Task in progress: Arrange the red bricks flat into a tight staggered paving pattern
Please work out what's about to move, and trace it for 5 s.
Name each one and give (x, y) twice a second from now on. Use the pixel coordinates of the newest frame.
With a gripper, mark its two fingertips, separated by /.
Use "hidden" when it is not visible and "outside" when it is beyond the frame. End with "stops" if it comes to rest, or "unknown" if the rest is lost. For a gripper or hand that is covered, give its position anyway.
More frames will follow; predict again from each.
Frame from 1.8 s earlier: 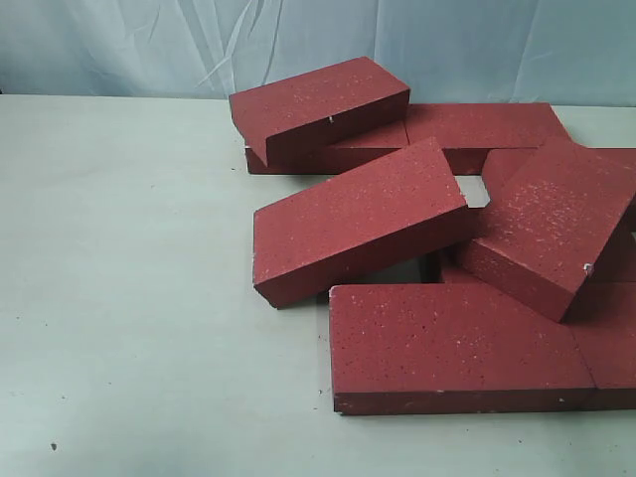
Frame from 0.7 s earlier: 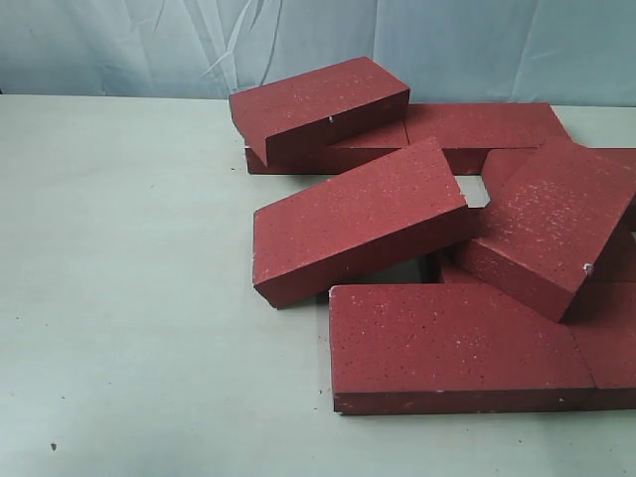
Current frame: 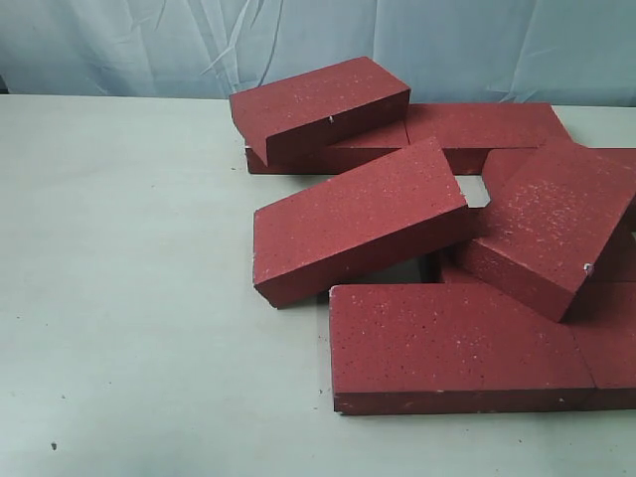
red brick: (362, 223) (362, 223) (362, 223) (362, 223) (362, 223) (362, 223) (362, 223) (362, 223) (357, 223) (349, 231) (347, 241)
speckled red brick: (550, 228) (550, 228) (550, 228) (550, 228) (550, 228) (550, 228) (550, 228) (550, 228) (550, 228) (555, 231) (578, 240)
robot's right gripper: outside outside outside outside outside outside (597, 181)/(597, 181) (547, 173)/(547, 173) (476, 165)/(476, 165) (467, 205)/(467, 205) (499, 224)/(499, 224)

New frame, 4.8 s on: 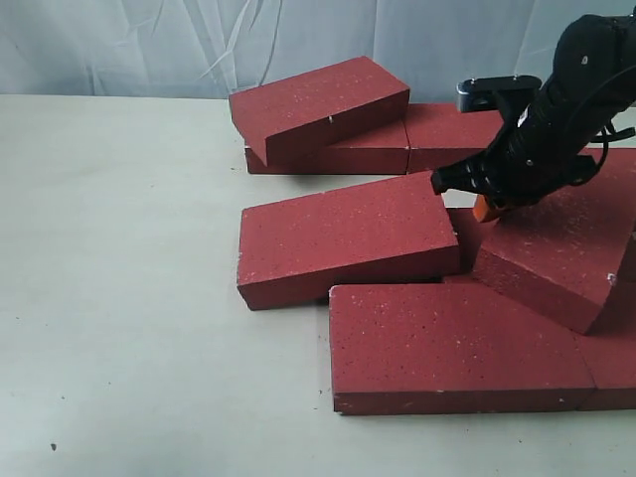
red brick: (347, 241) (347, 241) (347, 241) (336, 241) (308, 242) (247, 238) (234, 236) (234, 236) (234, 236) (238, 231) (243, 225)
speckled red brick: (563, 236) (593, 244) stops
robot's right gripper: (481, 218)/(481, 218) (520, 238)/(520, 238) (498, 220)/(498, 220) (488, 214)/(488, 214) (446, 236)/(446, 236) (357, 245)/(357, 245) (252, 246)/(252, 246) (191, 294)/(191, 294) (205, 309)/(205, 309) (233, 274)/(233, 274) (240, 275)/(240, 275)

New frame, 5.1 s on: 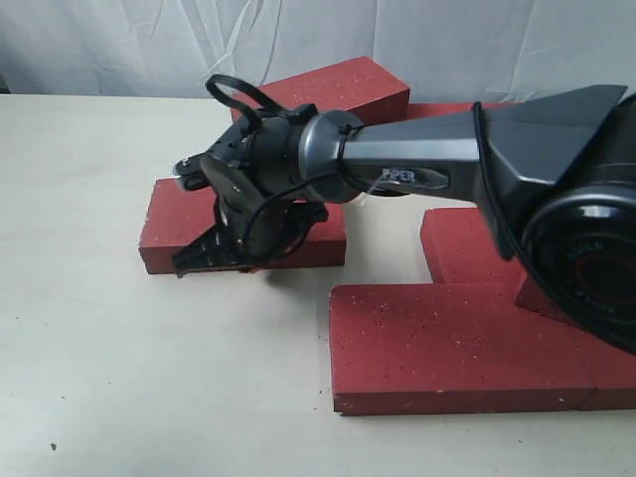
robot's right gripper: (248, 268)/(248, 268) (282, 246)/(282, 246) (253, 272)/(253, 272) (209, 272)/(209, 272) (192, 273)/(192, 273) (212, 293)/(212, 293) (277, 209)/(277, 209) (320, 183)/(320, 183) (321, 181)/(321, 181) (327, 178)/(327, 178) (326, 173)/(326, 173)

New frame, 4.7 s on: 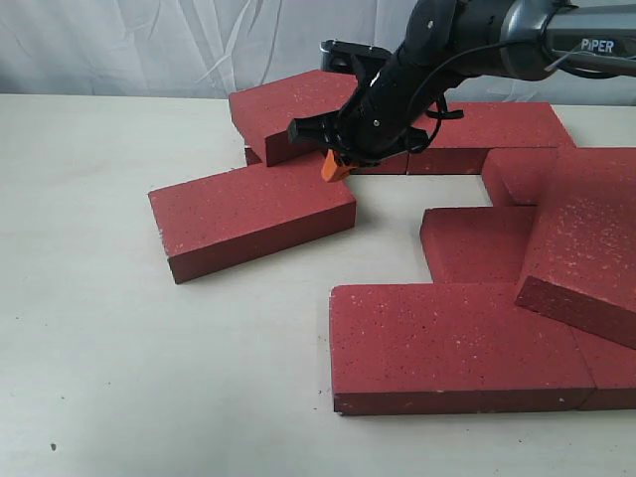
robot's left gripper: outside (7, 192)/(7, 192) (69, 230)/(69, 230) (115, 258)/(115, 258) (154, 233)/(154, 233) (153, 220)/(153, 220) (152, 231)/(153, 231) (151, 210)/(151, 210) (114, 211)/(115, 211) (111, 214)/(112, 214) (126, 223)/(126, 223)
robot's right gripper: (326, 176)/(326, 176) (331, 171)/(331, 171) (355, 158)/(355, 158) (371, 170)/(371, 170) (357, 203)/(357, 203) (366, 214)/(366, 214) (356, 192)/(356, 192) (346, 219)/(346, 219) (352, 189)/(352, 189) (281, 217)/(281, 217) (250, 253)/(250, 253)

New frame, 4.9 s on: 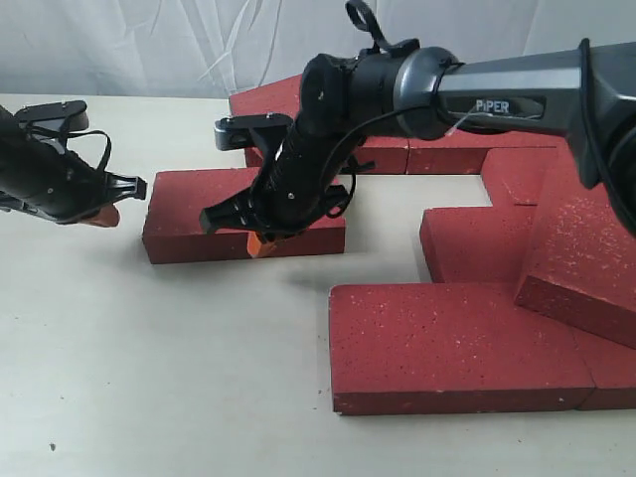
red brick: (245, 214) (259, 207) (273, 200) (287, 193) (316, 193) (340, 193) (344, 192) stops
robot's left gripper: (118, 221)/(119, 221) (157, 214)/(158, 214) (174, 209)/(174, 209) (202, 197)/(203, 197) (234, 184)/(234, 184) (253, 185)/(253, 185) (249, 181)/(249, 181) (193, 164)/(194, 164) (185, 159)/(186, 159) (214, 143)/(214, 143) (220, 192)/(220, 192)
robot's right gripper: (252, 250)/(252, 250) (246, 243)/(246, 243) (252, 228)/(252, 228) (256, 230)/(256, 230) (284, 213)/(284, 213) (290, 207)/(290, 207) (292, 208)/(292, 208) (351, 174)/(351, 174) (436, 179)/(436, 179) (443, 172)/(443, 172) (507, 147)/(507, 147)

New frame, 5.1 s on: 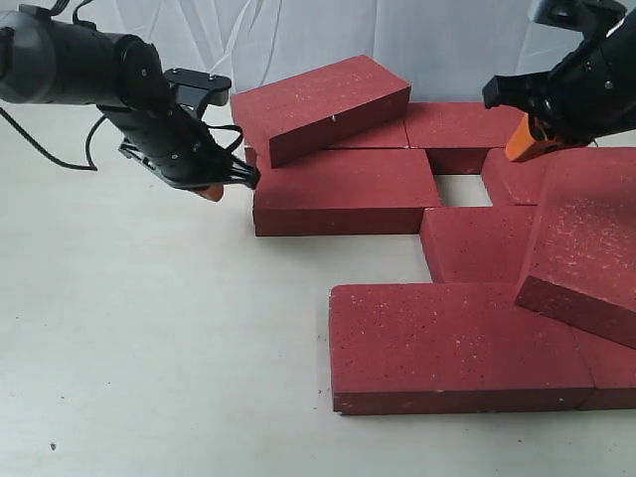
red brick: (346, 192) (346, 192) (356, 191) (366, 190) (376, 190) (398, 190) (413, 190) stops
robot's left gripper: (222, 195)/(222, 195) (234, 205)/(234, 205) (259, 191)/(259, 191) (278, 189)/(278, 189) (289, 185)/(289, 185) (312, 188)/(313, 188) (330, 191)/(331, 192) (331, 191)/(331, 191) (312, 209)/(313, 209) (293, 206)/(293, 206) (251, 170)/(252, 170)
robot's right gripper: (510, 155)/(510, 155) (510, 154)/(510, 154) (510, 150)/(510, 150) (510, 150)/(510, 150) (510, 150)/(510, 150) (510, 149)/(510, 149) (510, 149)/(510, 149) (510, 149)/(510, 149) (508, 149)/(508, 149) (504, 148)/(504, 148) (499, 147)/(499, 147)

